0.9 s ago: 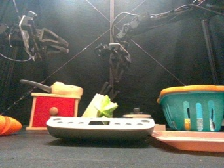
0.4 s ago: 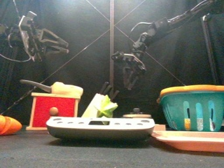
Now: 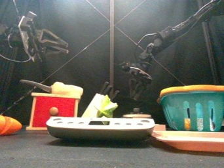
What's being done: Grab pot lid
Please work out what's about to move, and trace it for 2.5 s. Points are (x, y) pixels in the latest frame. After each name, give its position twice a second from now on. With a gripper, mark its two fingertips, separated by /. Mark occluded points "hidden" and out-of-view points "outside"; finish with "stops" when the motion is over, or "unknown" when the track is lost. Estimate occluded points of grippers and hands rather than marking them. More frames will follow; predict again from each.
right gripper: (132, 98)/(136, 100) (134, 105)/(139, 107) (134, 110)/(138, 112) (134, 111)/(137, 112) (135, 110)/(137, 111) (135, 107)/(138, 108)

